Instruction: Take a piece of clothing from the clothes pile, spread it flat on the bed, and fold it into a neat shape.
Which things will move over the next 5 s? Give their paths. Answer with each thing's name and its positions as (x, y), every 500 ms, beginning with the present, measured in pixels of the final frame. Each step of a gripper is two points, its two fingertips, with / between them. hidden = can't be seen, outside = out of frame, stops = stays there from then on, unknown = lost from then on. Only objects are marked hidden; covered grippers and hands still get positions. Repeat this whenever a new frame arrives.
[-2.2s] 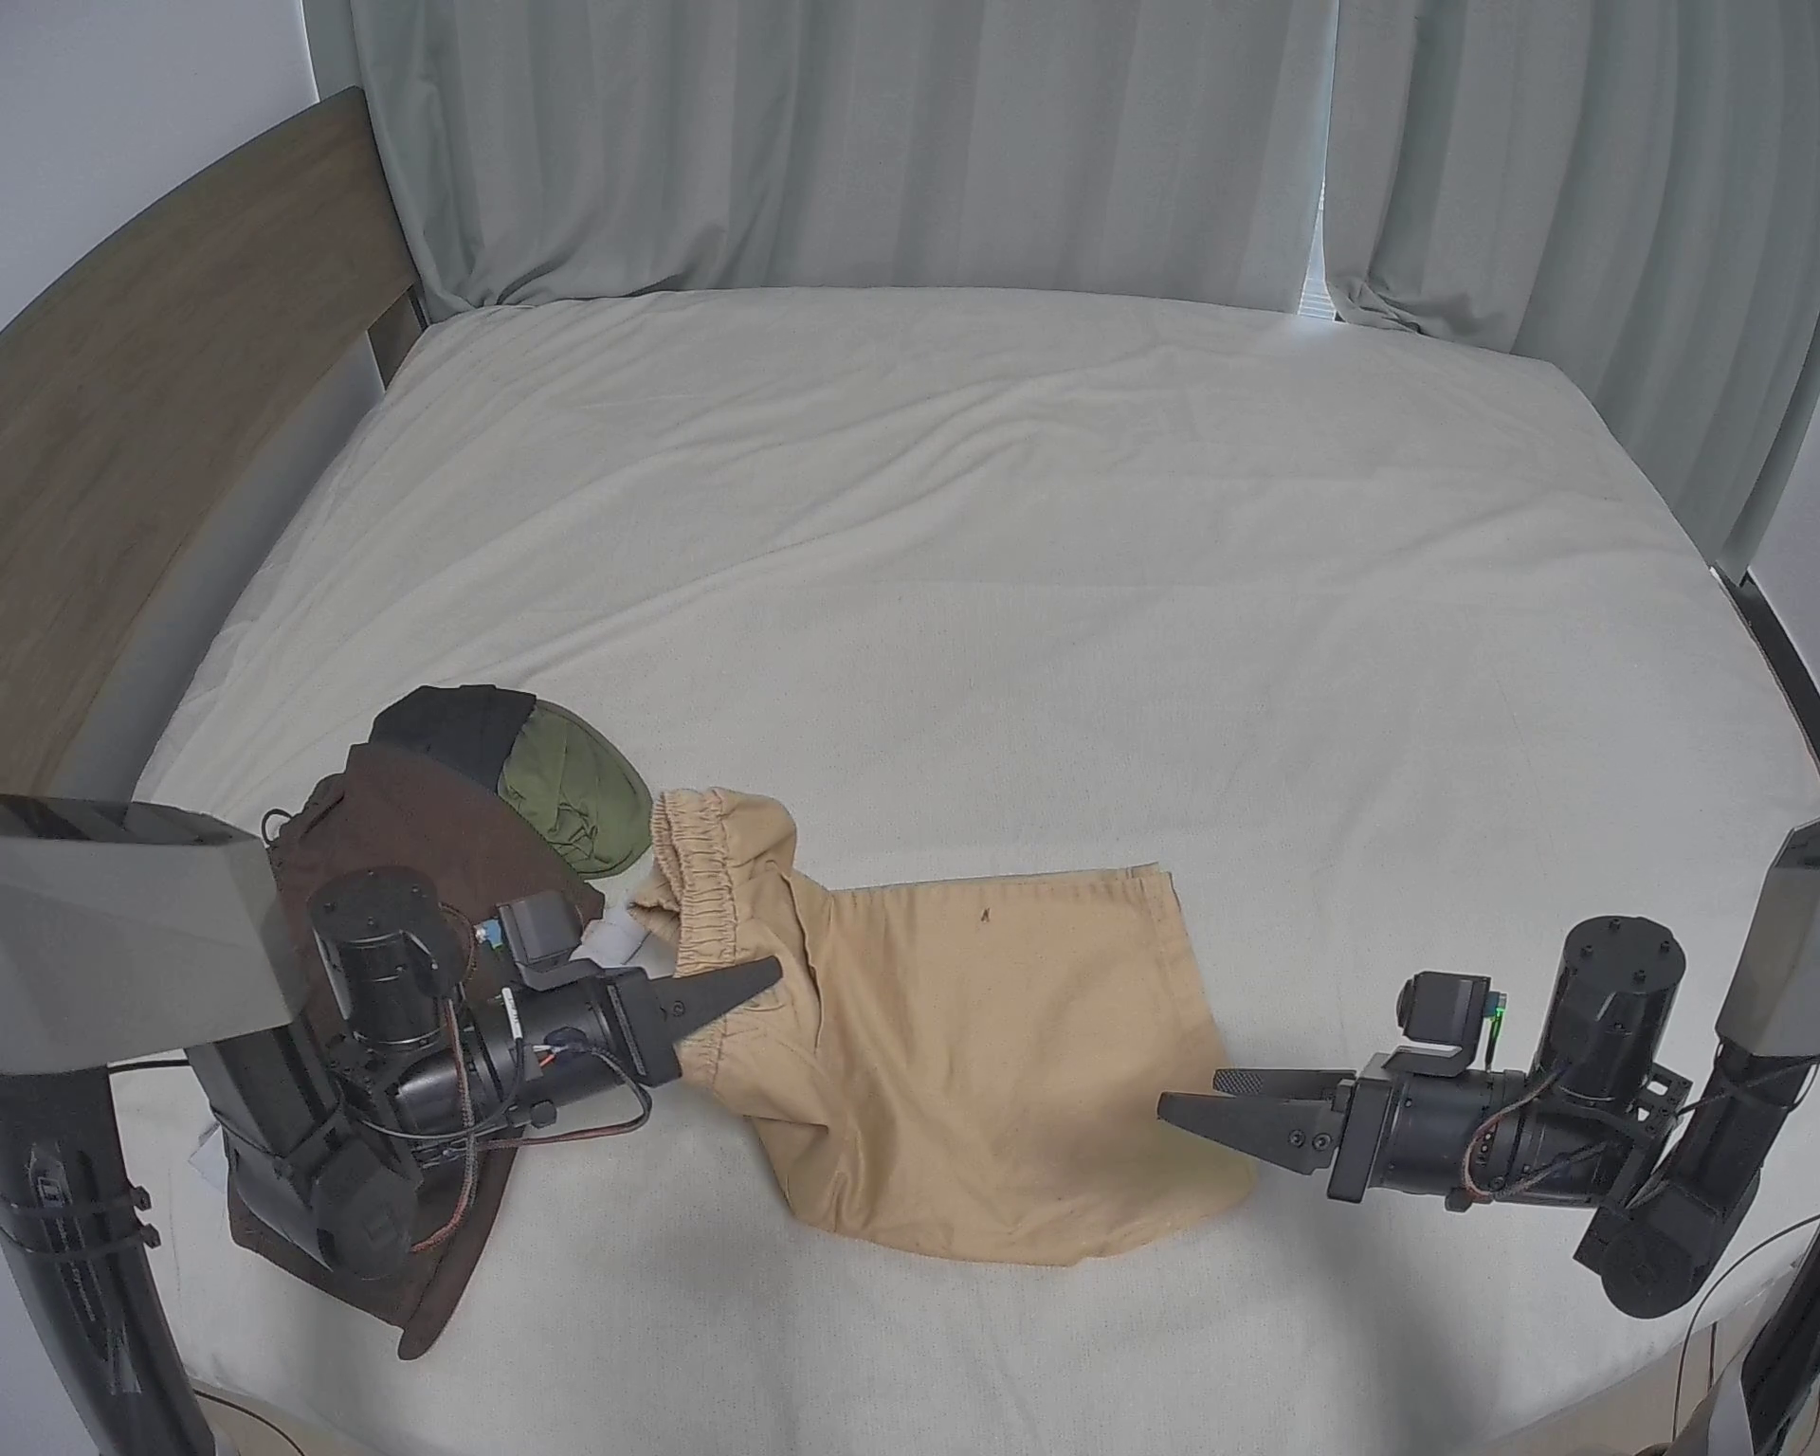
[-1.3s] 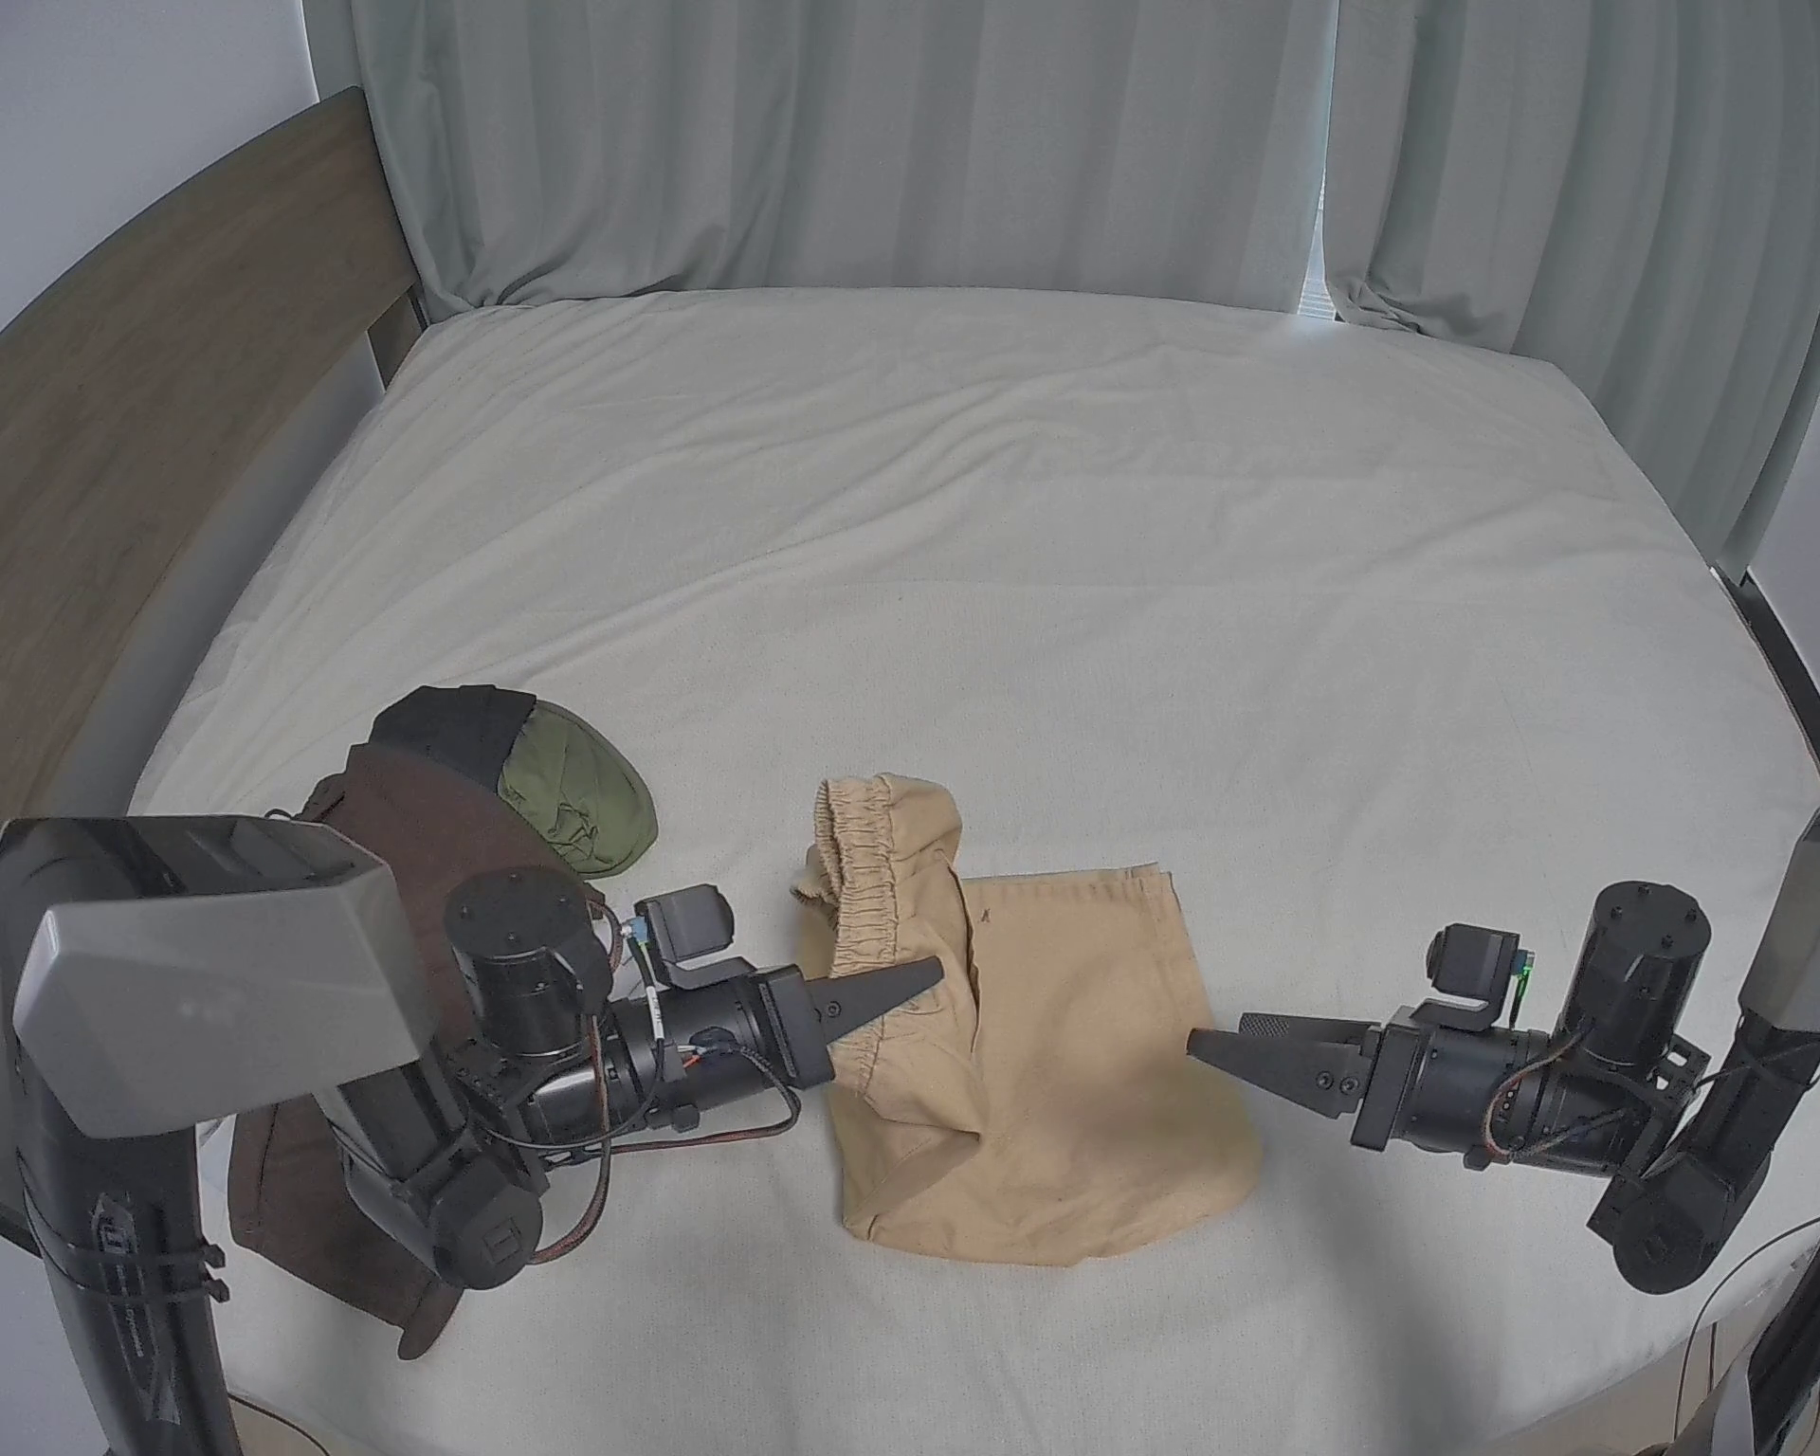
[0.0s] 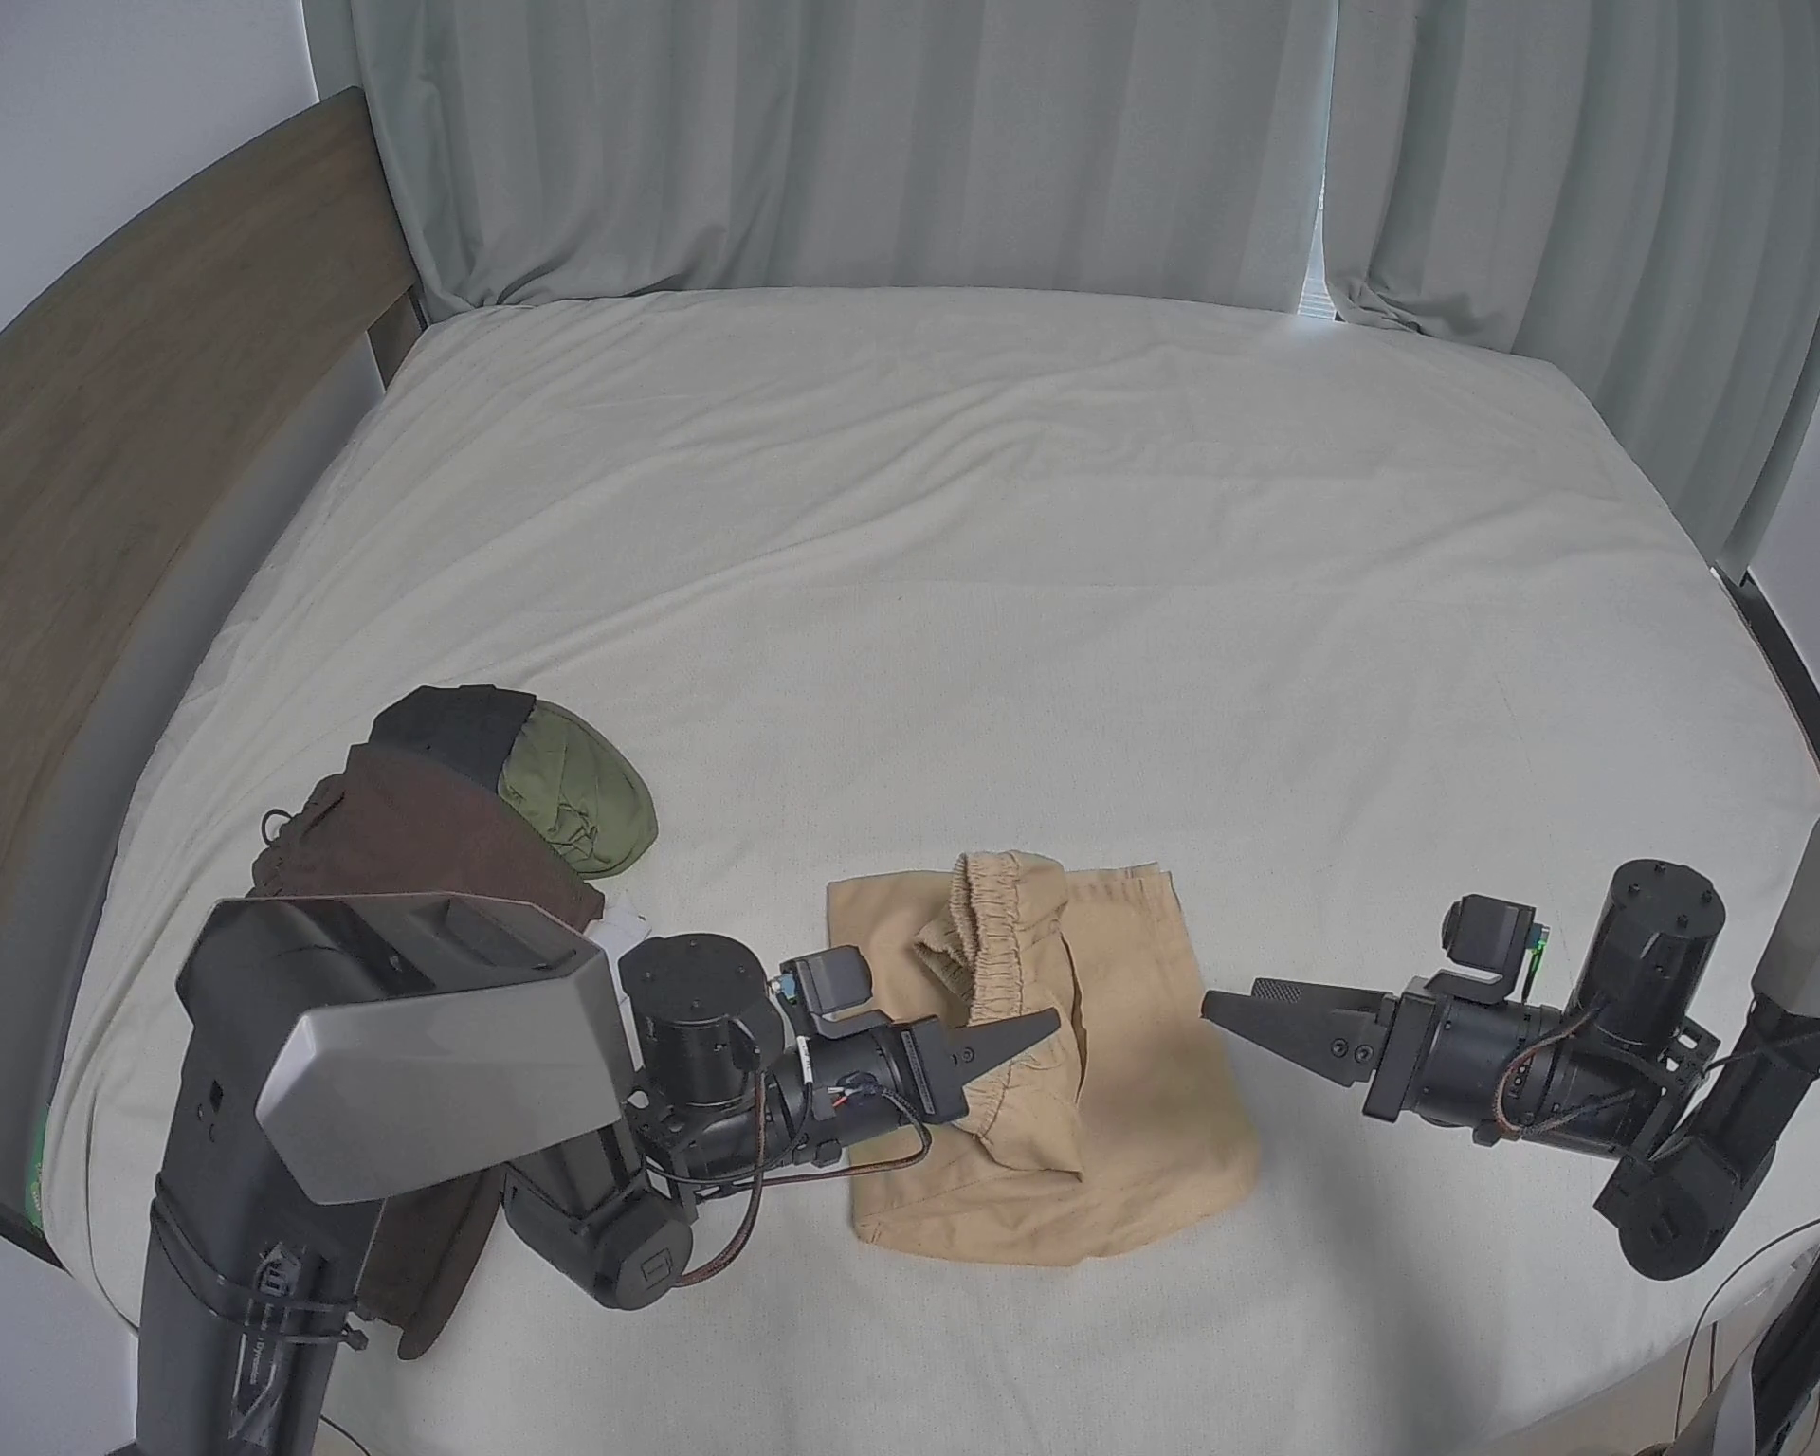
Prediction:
robot's left gripper: (1024, 1018)/(1056, 1015) (1004, 1025)/(1088, 1018) (1026, 1013)/(1113, 1008) (1002, 1000)/(1090, 995) (908, 982)/(997, 982) (766, 976)/(844, 989) (668, 988)/(746, 1026) (647, 984)/(723, 1019) (645, 987)/(720, 1023) (647, 991)/(725, 1033) (649, 1015)/(730, 1082)
robot's right gripper: (1212, 996)/(1261, 980) (1211, 1000)/(1260, 984) (1209, 1002)/(1259, 986) (1203, 1012)/(1254, 995) (1156, 1082)/(1213, 1062) (1145, 1105)/(1206, 1089) (1131, 1128)/(1196, 1115) (1128, 1150)/(1201, 1144) (1137, 1183)/(1215, 1170) (1152, 1162)/(1230, 1142) (1204, 1132)/(1282, 1109)

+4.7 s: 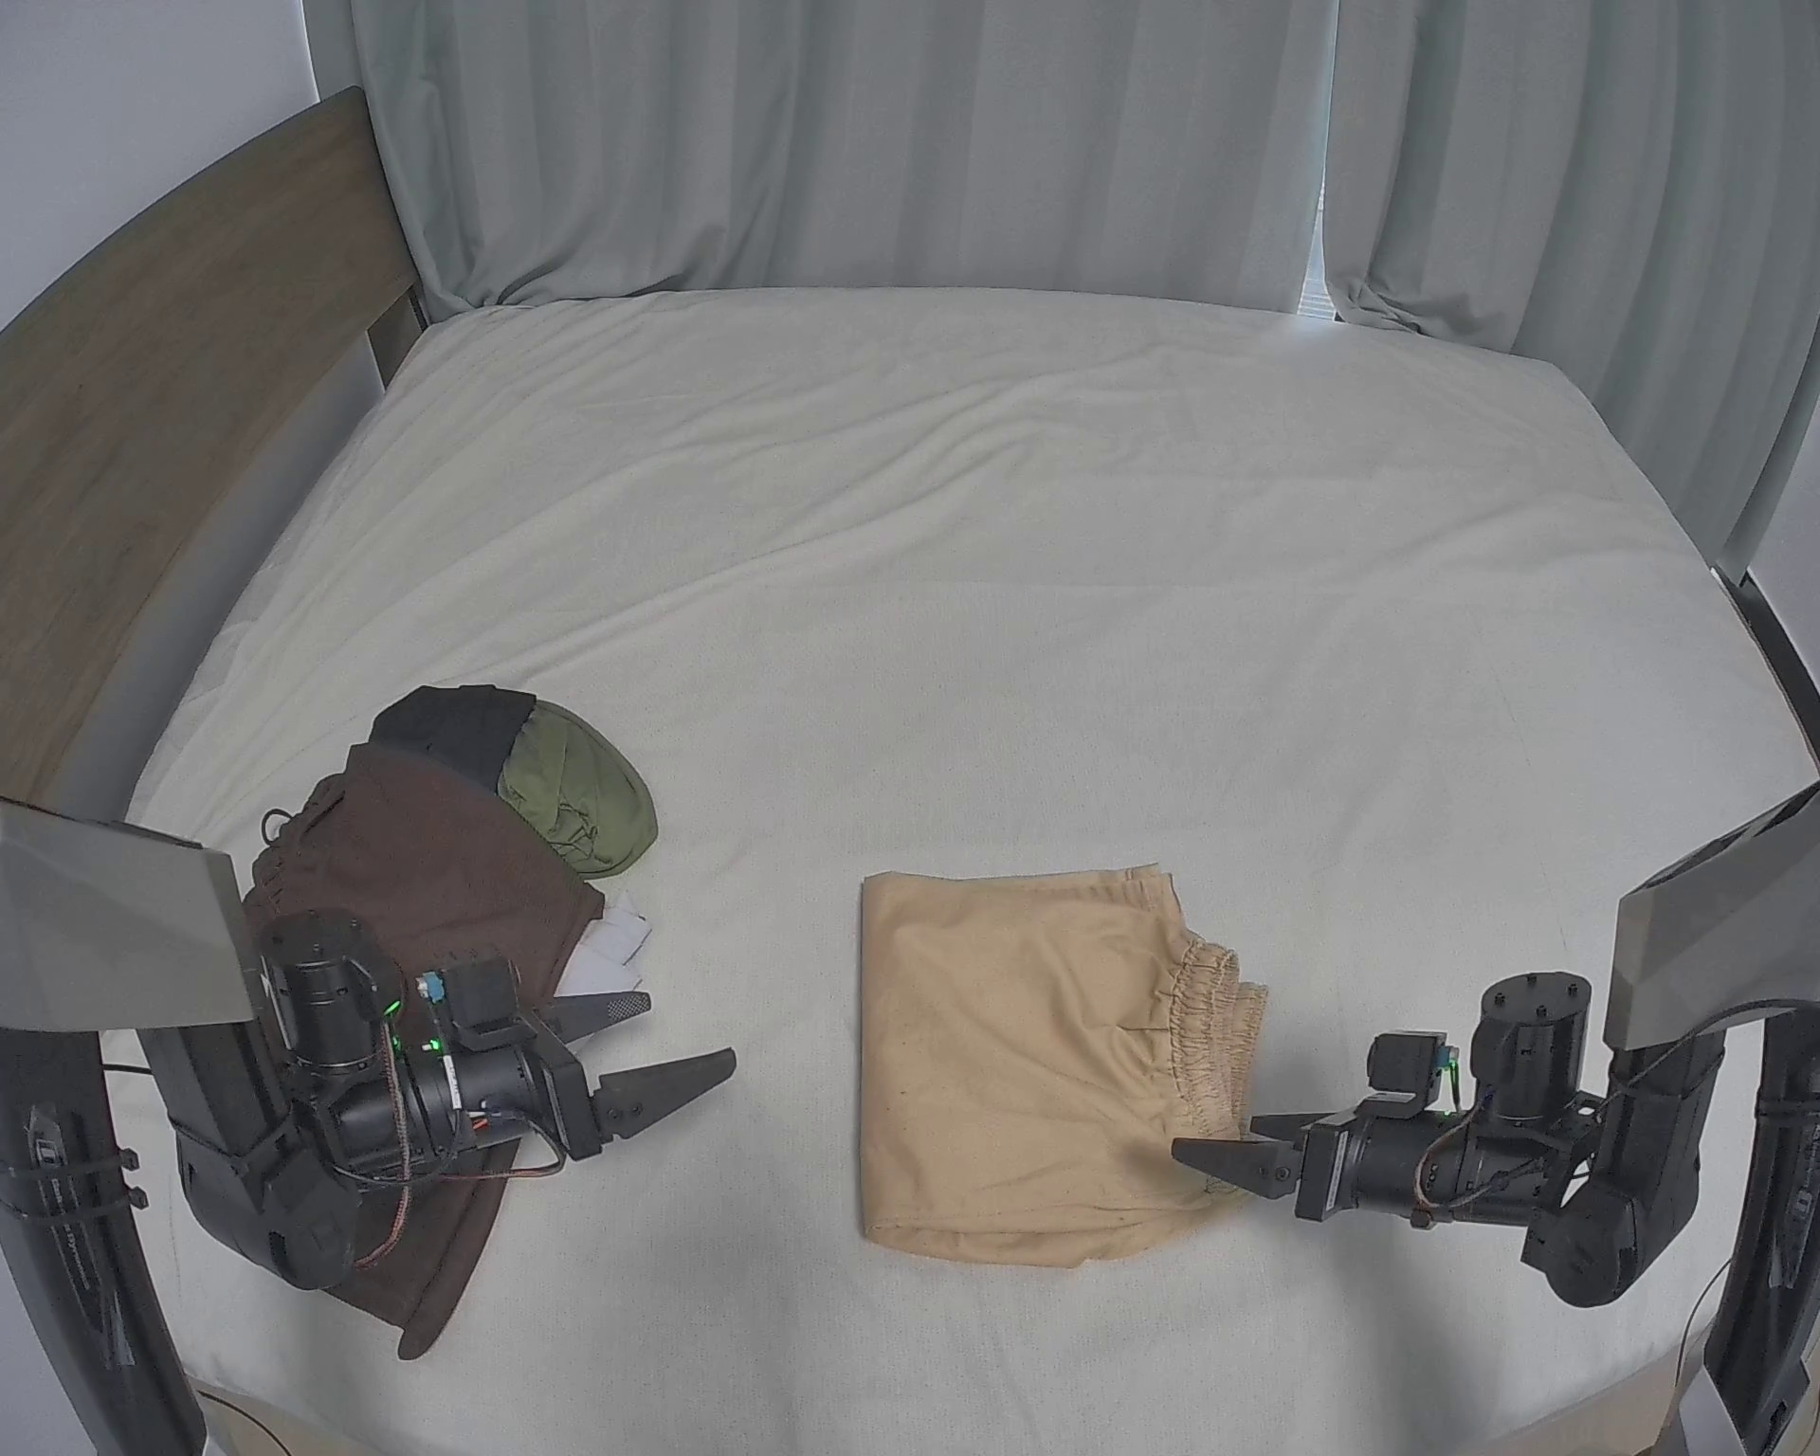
tan shorts: (1049, 1066) (1049, 1066) (1049, 1066) (1047, 1064) (1047, 1063) (1048, 1062) (1049, 1061) (1038, 1052) (1024, 1032) (1012, 975) (996, 881)
robot's left gripper: (647, 999)/(728, 1060) (649, 1019)/(730, 1086) (650, 1024)/(731, 1090) (650, 1025)/(731, 1091) (651, 1028)/(731, 1093) (651, 1028)/(732, 1093) (651, 1021)/(733, 1099) (647, 1020)/(729, 1103) (651, 1029)/(733, 1113) stops
robot's right gripper: (1181, 1139)/(1259, 1116) (1199, 1139)/(1278, 1120) (1175, 1159)/(1252, 1151) (1114, 1149)/(1188, 1159) (1142, 1157)/(1162, 1159) (1147, 1157)/(1158, 1159) (1146, 1154)/(1157, 1155) (1130, 1125)/(1140, 1126) (1118, 1064)/(1128, 1064) (1099, 955)/(1106, 954) (1080, 820)/(1086, 822)

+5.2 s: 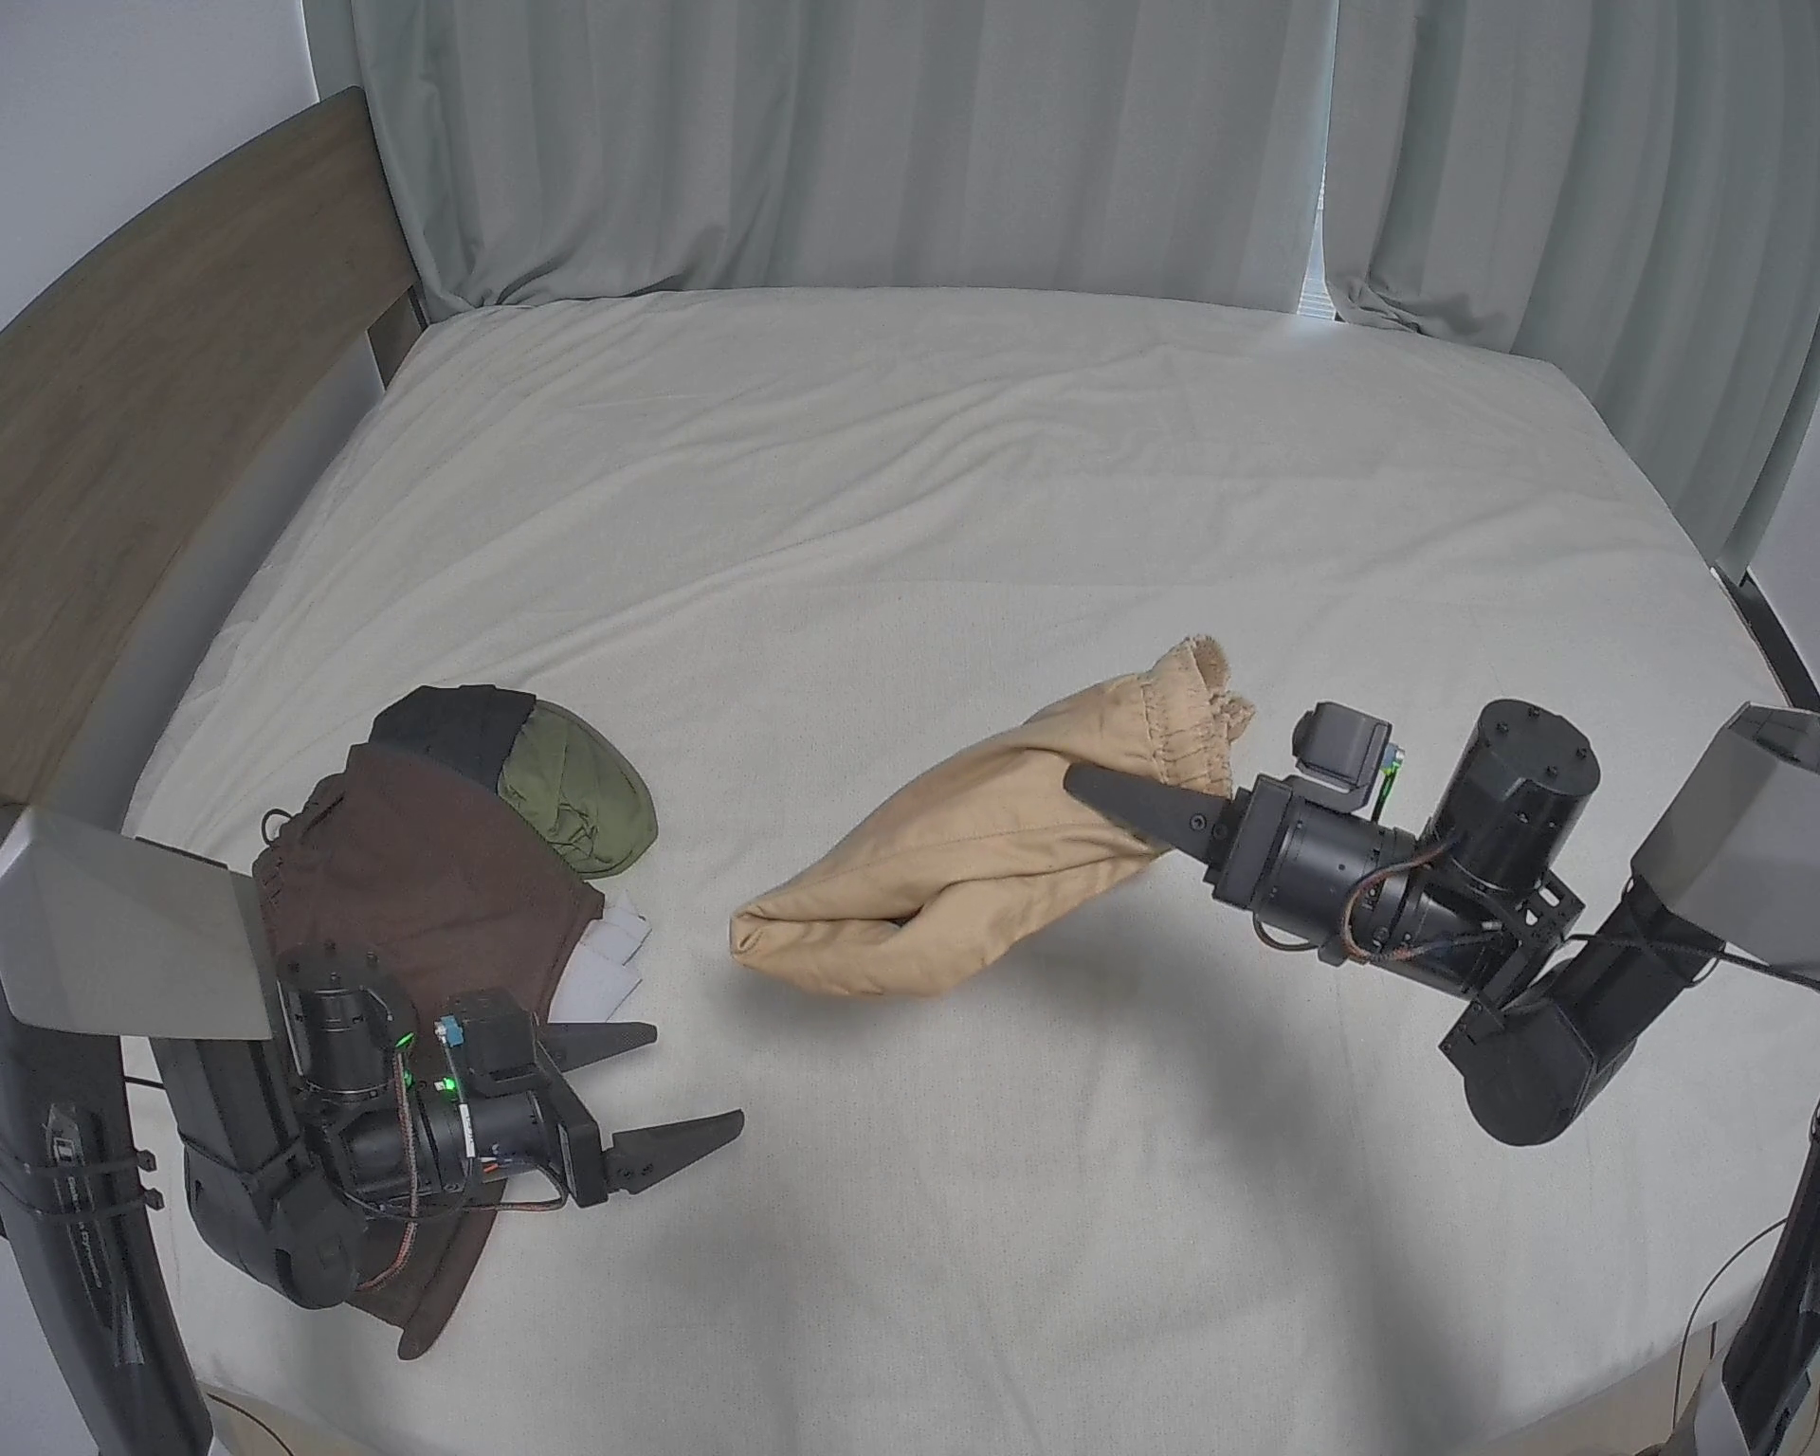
tan shorts: (990, 833) (995, 728) (978, 694) (964, 742) (950, 791) (950, 824) (959, 842) stops
robot's right gripper: (1074, 762)/(1080, 766) (1061, 662)/(1067, 668) (1037, 620)/(1042, 627) (1017, 554)/(1022, 562) (1015, 746)/(1021, 752) (1032, 876)/(1038, 880) (1018, 900)/(1051, 923) (991, 1028)/(1047, 1038) (932, 936)/(984, 946) (1043, 770)/(1084, 800) (1078, 823)/(1121, 850)

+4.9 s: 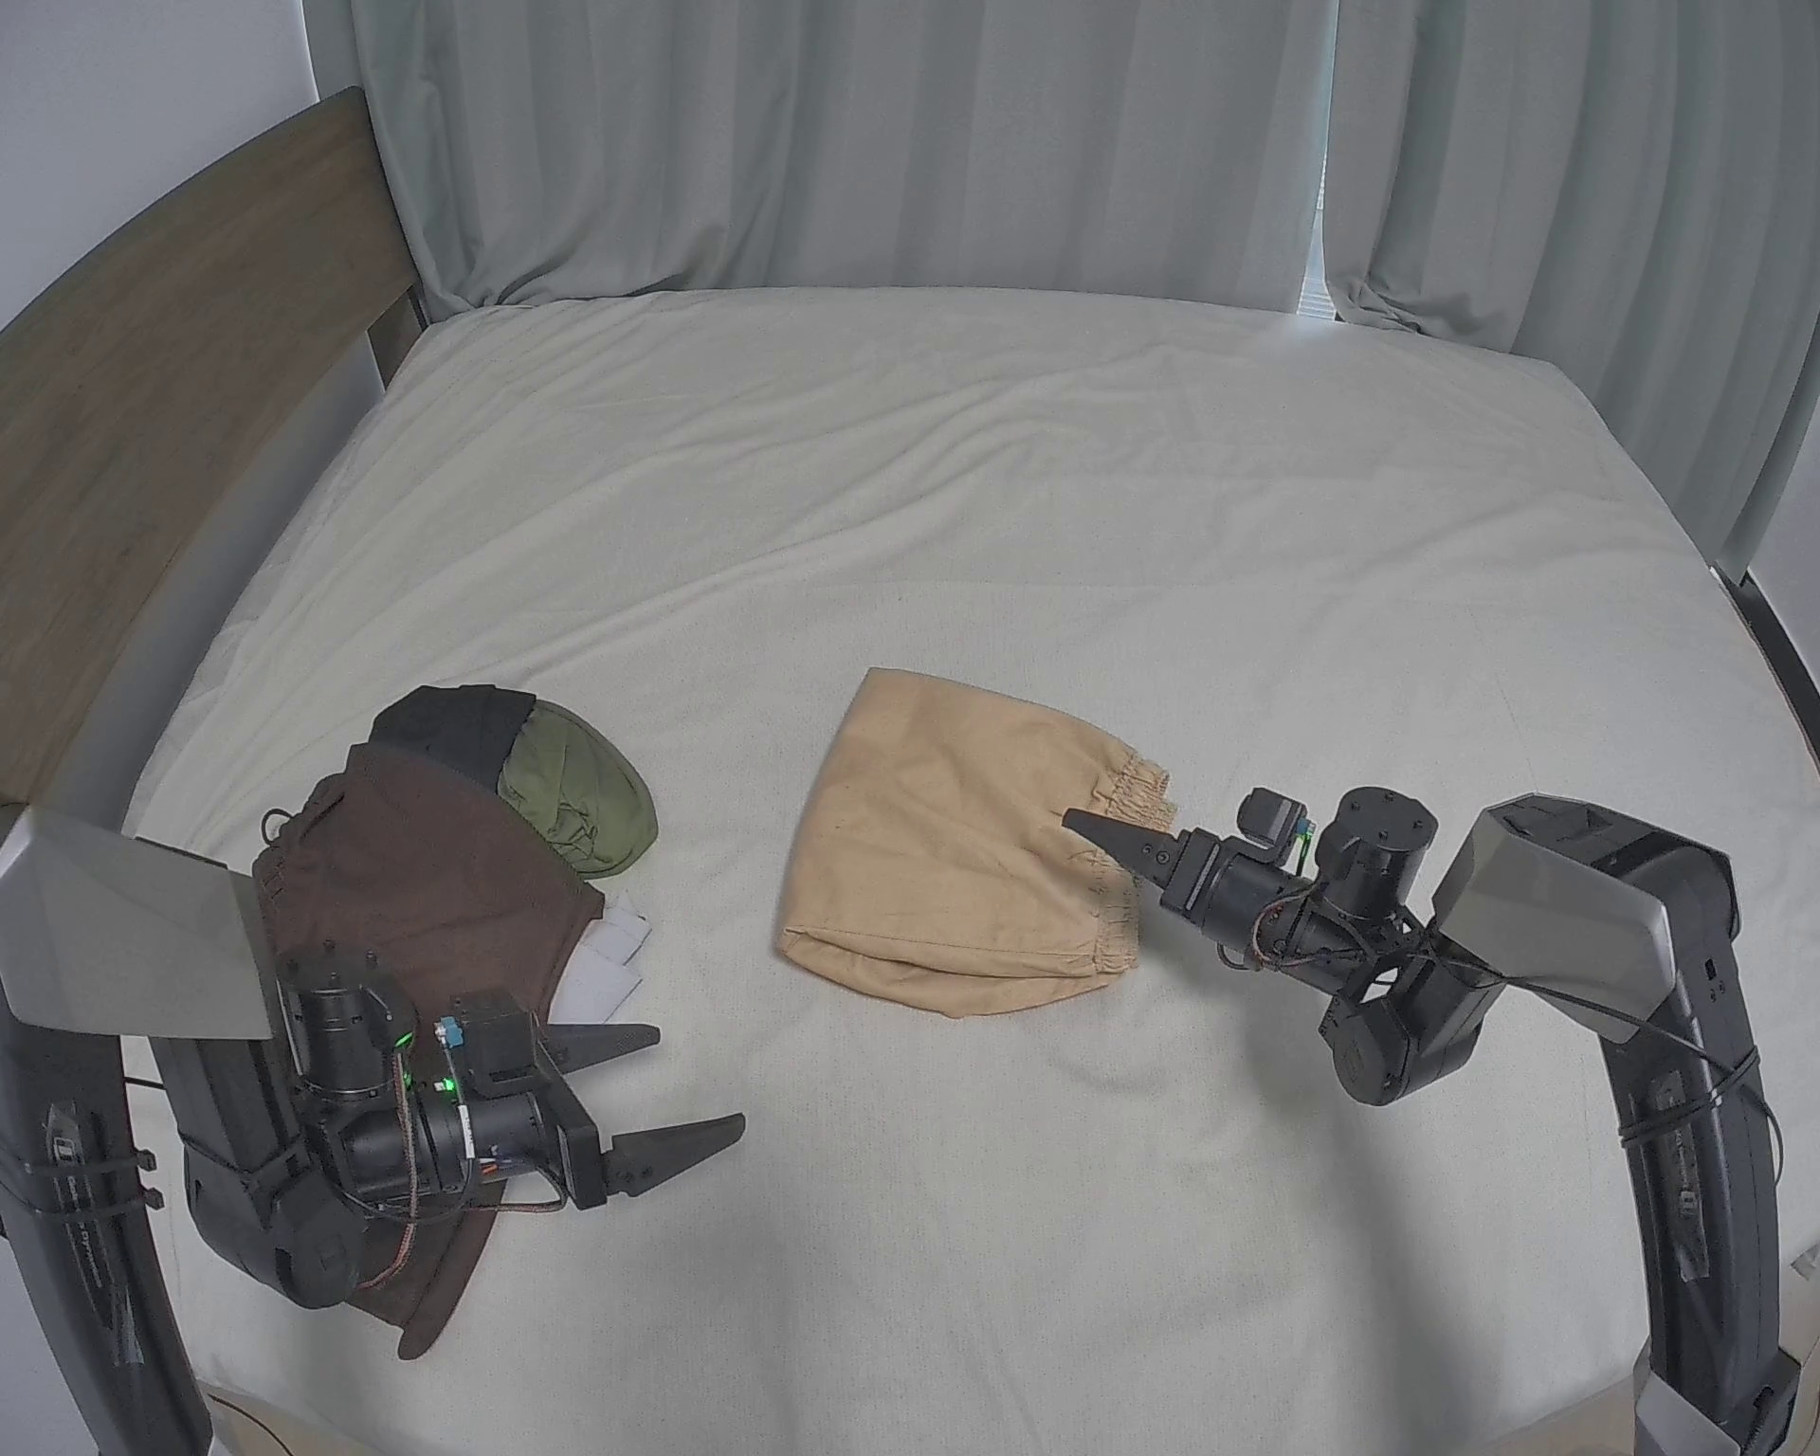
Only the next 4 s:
robot's left gripper: (657, 1033)/(737, 1120) (654, 1020)/(734, 1109) (616, 953)/(698, 1057) (581, 974)/(645, 1143) (554, 1028)/(587, 1267) (480, 1070)/(504, 1376) (368, 1255)/outside (311, 1405)/outside (79, 1206)/(211, 1293)
robot's right gripper: (1076, 815)/(1118, 843) (1085, 805)/(1127, 835) (1145, 880)/(1207, 862) (1322, 969)/(1397, 890) (1531, 961)/(1604, 872) (1693, 1049)/(1753, 927) (1743, 1214)/(1814, 1069) (1752, 1177)/outside (1746, 1185)/outside

